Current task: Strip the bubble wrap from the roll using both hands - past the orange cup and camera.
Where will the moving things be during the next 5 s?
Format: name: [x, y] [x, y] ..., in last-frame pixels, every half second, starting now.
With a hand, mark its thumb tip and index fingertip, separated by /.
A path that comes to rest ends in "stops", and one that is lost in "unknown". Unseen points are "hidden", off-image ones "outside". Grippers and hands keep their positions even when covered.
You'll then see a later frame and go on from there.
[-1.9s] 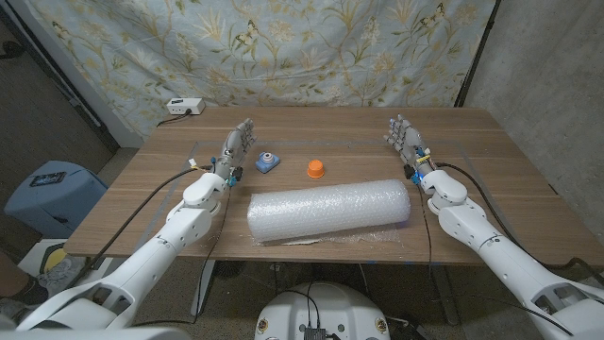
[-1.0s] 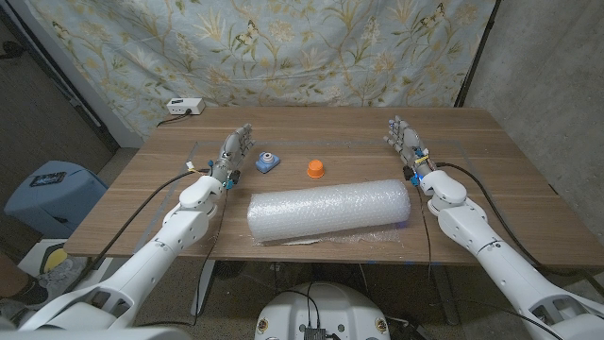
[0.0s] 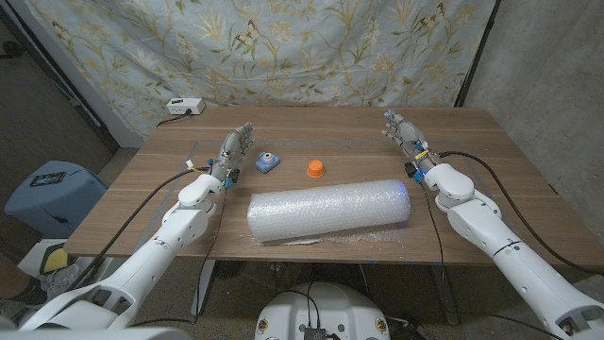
right hand: [385, 114]/[389, 110] [377, 111]/[378, 108] [369, 110]/[367, 107] [357, 113]/[357, 110] [347, 119]/[350, 113] [340, 127]/[343, 116] [338, 141]/[343, 125] [335, 153]/[338, 132] [335, 165]/[335, 139] [334, 175]/[333, 147] [331, 183]/[327, 153]

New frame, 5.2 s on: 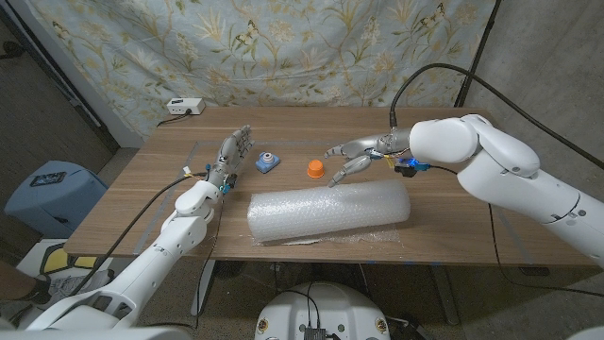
right hand: [329, 186]/[325, 155] [322, 194]/[318, 160] [320, 200]/[313, 163] [319, 205]/[311, 168] [318, 209]/[310, 171] [318, 212]/[311, 174] [319, 213]/[312, 175] [321, 217]/[312, 180] [322, 221]/[312, 184] stops

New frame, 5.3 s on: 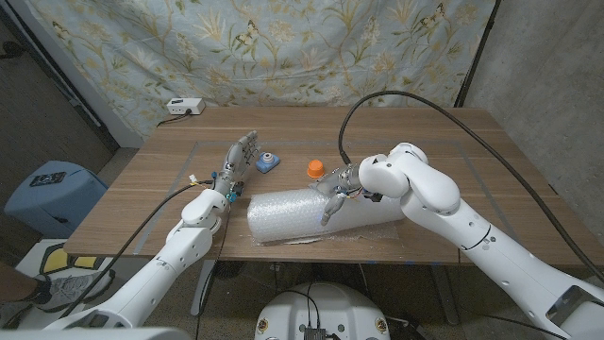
bubble wrap roll: [329, 211] [329, 211] [328, 211] [328, 211] [329, 209] [328, 206] [326, 202] [322, 193] [321, 186] [321, 181] [324, 172]
right hand: [323, 225]/[309, 187] [324, 225]/[307, 188] [324, 224]/[306, 188] [324, 223]/[307, 187] [323, 221]/[307, 185] [321, 217]/[309, 182] [319, 213]/[310, 178] [314, 203]/[309, 171] [312, 195]/[310, 164] [312, 187]/[314, 157] [315, 176]/[320, 148]

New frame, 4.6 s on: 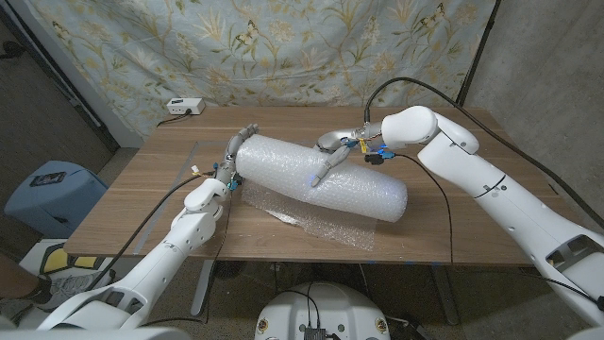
bubble wrap roll: [321, 179] [324, 170] [328, 161] [334, 153] [341, 147] [346, 142] [348, 137] [353, 131] [357, 127] [360, 122] [360, 119]
left hand: [246, 129]/[255, 125] [248, 128]/[256, 123] [250, 126]/[257, 122] [257, 122]/[262, 120] [265, 118]/[270, 118] [272, 116]/[277, 117] [276, 116]/[281, 116] [281, 117]/[286, 115] [289, 116]/[292, 115] [297, 115]/[298, 115] [305, 115]/[306, 115]
right hand: [312, 185]/[315, 156] [315, 174]/[321, 146] [318, 162]/[326, 137] [322, 152]/[333, 128] [330, 145]/[342, 123] [334, 139]/[348, 118] [337, 133]/[351, 113] [341, 127]/[357, 108] [345, 122]/[362, 103] [349, 117]/[366, 100] [350, 114]/[368, 97]

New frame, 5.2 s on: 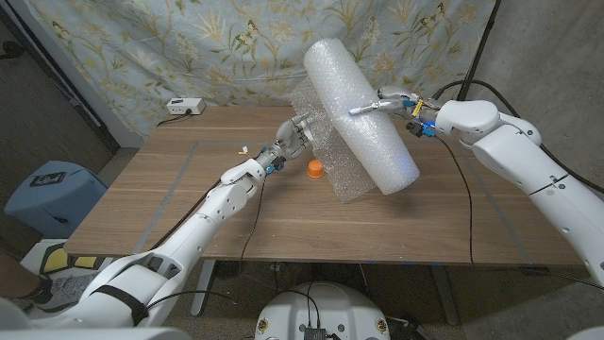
left hand: [309, 114]/[310, 115] [314, 115]/[316, 116] [320, 116]/[323, 118] [326, 117]/[329, 120] [331, 118]/[336, 123] [334, 120]/[340, 125] [335, 123]/[342, 128] [335, 126]/[343, 130] stops

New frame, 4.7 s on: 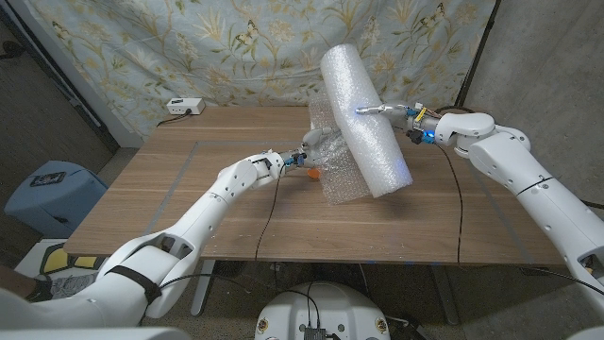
bubble wrap roll: [364, 122] [369, 119] [374, 118] [377, 117] [381, 119] [383, 121] [386, 124] [389, 126] [390, 128] stops
left hand: [336, 129]/[344, 132] [342, 127]/[347, 129] [347, 123]/[351, 126] [348, 121]/[353, 124] [349, 120]/[354, 123] stops
right hand: [357, 110]/[374, 105] [362, 105]/[378, 103] [369, 102]/[384, 102] [374, 100]/[387, 101] [378, 99]/[390, 102] [383, 101]/[392, 104] [387, 102]/[394, 107] [391, 103]/[397, 109] [392, 104]/[397, 111] stops

